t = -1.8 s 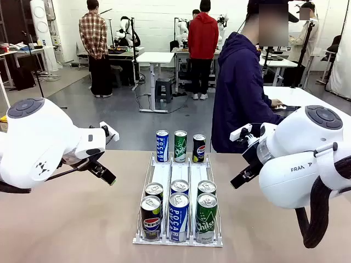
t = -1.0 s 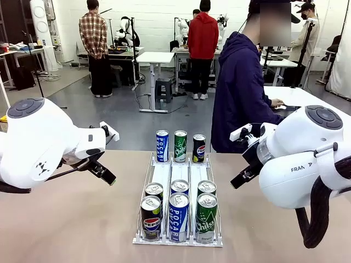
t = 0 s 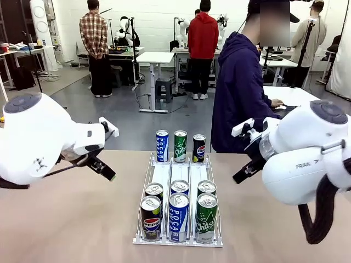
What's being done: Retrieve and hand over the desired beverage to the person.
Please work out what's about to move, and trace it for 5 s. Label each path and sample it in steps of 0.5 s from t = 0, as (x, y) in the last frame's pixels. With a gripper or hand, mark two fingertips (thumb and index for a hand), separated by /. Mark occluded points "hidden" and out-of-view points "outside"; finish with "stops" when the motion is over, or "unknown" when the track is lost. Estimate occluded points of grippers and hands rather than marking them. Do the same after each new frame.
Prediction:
black serving tray: (299, 118) (299, 118) (299, 118) (299, 118) (299, 118) (291, 107) (280, 102) (264, 103) (235, 103) (200, 104) (188, 103)
hand on the left: outside (316, 128)/(310, 131) (314, 128)/(308, 131) (312, 128)/(307, 132) (310, 128)/(305, 132) (299, 114)/(296, 119) (275, 105)/(272, 110) (242, 101)/(239, 106) (201, 98)/(199, 103) (163, 97)/(162, 102) (149, 96)/(151, 101)
hand on the right: (276, 106)/(285, 105) (275, 105)/(282, 104) (275, 105)/(282, 104) (274, 105)/(282, 104) (274, 105)/(282, 104) (271, 95)/(279, 95) (275, 92)/(282, 92) (276, 95)/(282, 97) (261, 99)/(264, 103) (235, 100)/(235, 106) (231, 100)/(228, 105)
robot's left gripper: (112, 179)/(95, 166) (94, 120)/(74, 106) (91, 113)/(71, 99) (51, 95)/(38, 88) (12, 71)/(0, 72) stops
robot's right gripper: (254, 169)/(235, 181) (289, 110)/(265, 124) (290, 104)/(266, 117) (327, 105)/(313, 108) outside stops

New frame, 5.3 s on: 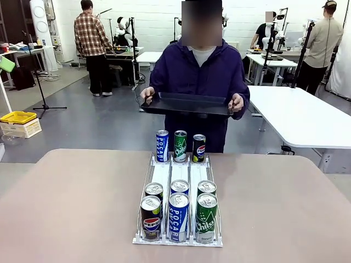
black serving tray: (187, 105) (183, 110) (175, 113) (175, 112) (181, 108) stops
black Pepsi can: (199, 148) (199, 148) (199, 148) (199, 148) (199, 148) (199, 148) (199, 148) (199, 144) (201, 120) (202, 97) (200, 107)
hand on the left: (148, 96)/(149, 102) (140, 99)/(139, 107) (132, 102)/(131, 110) (131, 103)/(131, 111) (135, 101)/(138, 108) (141, 101)/(142, 107) stops
hand on the right: (235, 102)/(230, 107) (231, 106)/(227, 113) (223, 106)/(220, 114) (222, 105)/(219, 113) (223, 103)/(220, 109) (219, 106)/(221, 112) (199, 123)/(213, 131) (192, 133)/(207, 138) (194, 109)/(209, 113) (195, 84)/(212, 89) (194, 95)/(209, 100)

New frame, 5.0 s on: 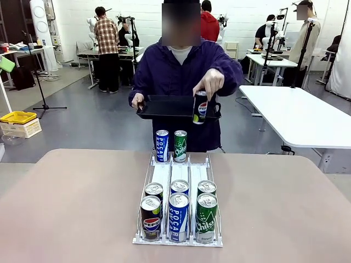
black serving tray: (179, 107) (178, 108) (177, 108) (176, 109) (175, 109) (177, 109) (181, 107) (186, 106) (187, 106) (185, 106) (184, 107)
black Pepsi can: (200, 107) (199, 138) (199, 148) stops
hand on the left: (139, 101)/(141, 107) (139, 101)/(140, 108) (137, 101)/(139, 108) (135, 101)/(136, 108) (133, 101)/(134, 109) (135, 101)/(136, 109) (140, 100)/(141, 107) (147, 98)/(147, 105) (148, 98)/(148, 106) (146, 99)/(146, 106) (145, 99)/(145, 107)
hand on the right: (194, 95)/(209, 100) (192, 127)/(206, 132) (202, 120)/(215, 131) (211, 106)/(220, 119) (214, 102)/(218, 112) (216, 101)/(220, 111) (220, 101)/(222, 111) (225, 100)/(224, 110) (227, 101)/(225, 110) (224, 100)/(225, 111) (222, 100)/(225, 111)
robot's left gripper: (11, 70)/outside (11, 70)/outside (11, 70)/outside (11, 70)/outside (74, 126)/(57, 117) (132, 167)/(95, 156) (142, 156)/(103, 155) (142, 161)/(104, 158) (151, 184)/(114, 180) (158, 206)/(124, 203) (162, 200)/(129, 199)

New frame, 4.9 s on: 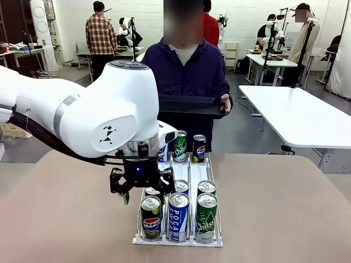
black serving tray: (184, 107) (183, 107) (184, 107) (184, 107) (185, 107) (185, 107) (188, 106) (188, 106) (182, 117) (178, 128) (177, 134)
black Pepsi can: (151, 218) (151, 218) (151, 218) (151, 218) (150, 216) (149, 215) (143, 168) (149, 133) stops
black Pepsi can: (154, 203) (154, 203) (154, 203) (154, 204) (154, 205) (154, 206) (151, 218) stops
hand on the left: (145, 99)/(145, 107) (144, 99)/(144, 107) (144, 99)/(144, 107) (144, 99)/(144, 107) (145, 99)/(145, 107) (146, 99)/(146, 107) (148, 98)/(148, 105) (146, 95)/(146, 104) (138, 104)/(135, 116) (132, 111)/(126, 127) (127, 117)/(122, 134)
hand on the right: (223, 100)/(225, 111) (220, 98)/(224, 110) (221, 97)/(224, 110) (221, 98)/(224, 110) (222, 98)/(225, 111) (223, 99)/(225, 111) (225, 99)/(227, 110) (229, 99)/(227, 109) (230, 108)/(229, 122) (231, 117)/(230, 134) (229, 120)/(230, 139)
robot's left gripper: (163, 202)/(129, 201) (163, 200)/(130, 198) (162, 205)/(131, 203) (155, 209)/(137, 207) (157, 207)/(138, 206) (158, 206)/(139, 205) (154, 155)/(131, 152) (159, 119)/(137, 118) (163, 120)/(140, 118) stops

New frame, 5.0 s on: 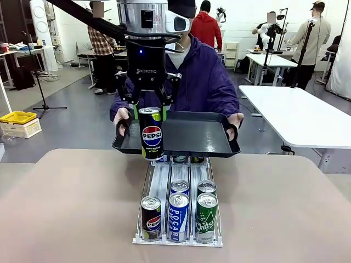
black serving tray: (177, 134) (176, 135) (177, 134) (178, 133) (180, 133) (179, 132) (181, 122) (183, 110) (183, 104) (185, 108) (185, 110)
black Pepsi can: (151, 134) (149, 122) (143, 120) (137, 117) (140, 122) (140, 120) (144, 110) (148, 98) (153, 95) (157, 100) (157, 101)
hand on the left: (127, 117)/(122, 134) (126, 121)/(121, 137) (126, 118)/(123, 135) (126, 116)/(124, 134) (129, 116)/(127, 134) (129, 115)/(128, 132) (134, 106)/(133, 120) (139, 95)/(140, 106) (143, 94)/(143, 104) (146, 99)/(148, 107) (145, 101)/(147, 109)
hand on the right: (229, 120)/(230, 139) (228, 121)/(229, 139) (229, 121)/(230, 139) (230, 120)/(231, 138) (234, 120)/(234, 138) (234, 120)/(233, 137) (230, 111)/(229, 127) (226, 101)/(225, 114) (223, 98)/(222, 108) (221, 104)/(223, 113) (220, 105)/(222, 113)
robot's left gripper: (162, 120)/(140, 118) (160, 111)/(139, 109) (149, 98)/(131, 95) (144, 108)/(128, 106) (149, 112)/(131, 111) (151, 110)/(128, 108) (153, 107)/(127, 106) (140, 110)/(109, 109) (121, 141)/(89, 138) (123, 140)/(91, 137) (123, 139)/(92, 136)

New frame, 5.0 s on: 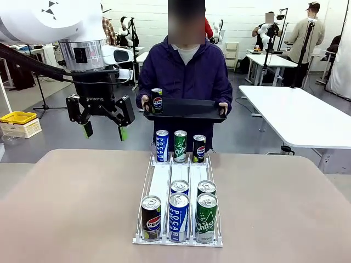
black serving tray: (185, 110) (184, 111) (183, 111) (182, 111) (181, 111) (179, 112) stops
black Pepsi can: (157, 101) (156, 101) (155, 101) (154, 102) (152, 103) (151, 105) stops
green Chilsung cider can: (180, 146) (180, 146) (180, 146) (180, 146) (180, 146) (180, 146) (181, 140) (182, 119) (181, 128) (180, 137) (180, 145)
hand on the right: (220, 105)/(222, 113) (219, 105)/(221, 113) (218, 105)/(220, 113) (218, 101)/(222, 106) (186, 114)/(194, 120) (174, 133)/(185, 142) (175, 127)/(185, 136) (176, 104)/(186, 114) (175, 113)/(185, 123) (175, 123)/(184, 133) (175, 131)/(185, 142)
robot's left gripper: (123, 139)/(92, 136) (71, 118)/(54, 114) (14, 131)/(12, 127) stops

